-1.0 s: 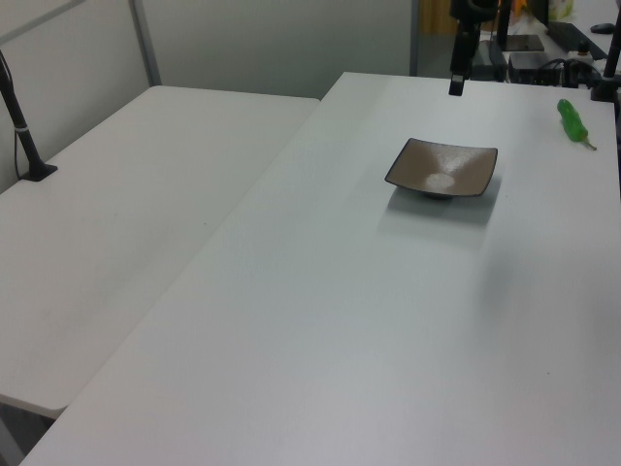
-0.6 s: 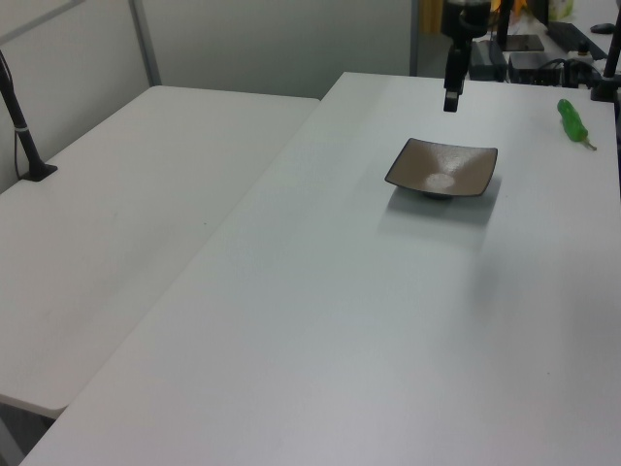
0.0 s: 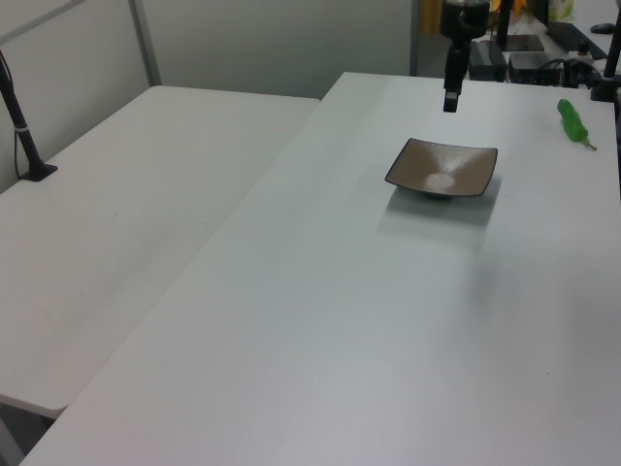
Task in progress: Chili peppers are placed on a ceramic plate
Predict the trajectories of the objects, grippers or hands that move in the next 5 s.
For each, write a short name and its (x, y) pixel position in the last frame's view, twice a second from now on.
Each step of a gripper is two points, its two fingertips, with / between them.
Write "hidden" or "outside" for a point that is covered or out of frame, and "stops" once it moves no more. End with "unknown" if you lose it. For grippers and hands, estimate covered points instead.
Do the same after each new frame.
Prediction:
green chili pepper: (573, 123) (573, 123) (573, 123) (573, 123) (573, 123) (573, 123) (573, 123) (573, 123) (557, 115) (516, 94) (474, 88)
black robot gripper: (449, 111)/(456, 93) (462, 88)/(469, 72) (488, 58)/(502, 45) (526, 64)/(545, 55) (552, 87)/(576, 78) (566, 108)/(593, 96) (562, 128)/(588, 113) (562, 135)/(582, 122) (549, 125)/(559, 115) (509, 105)/(517, 96) (468, 99)/(474, 91)

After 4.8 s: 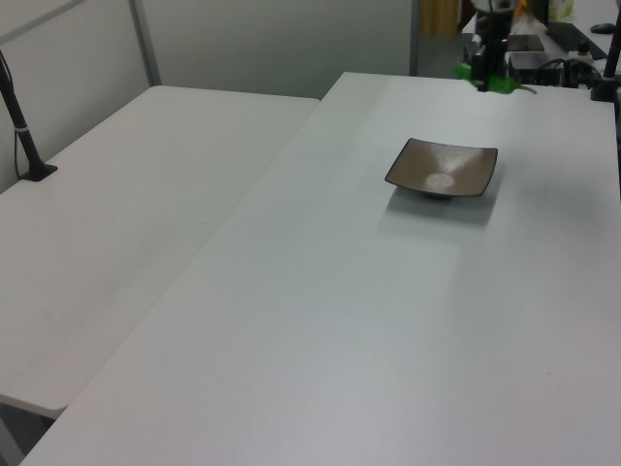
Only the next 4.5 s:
green chili pepper: (488, 80) (449, 104) (441, 132) (439, 149) (439, 157) (438, 165) (436, 173) stops
black robot gripper: (481, 90)/(489, 83) (444, 116)/(449, 107) (437, 144)/(442, 135) (436, 161)/(440, 152) (435, 169)/(439, 160) (433, 177)/(438, 168) (431, 183)/(439, 168) (429, 178)/(438, 161) (446, 126)/(453, 108) (458, 95)/(464, 78)

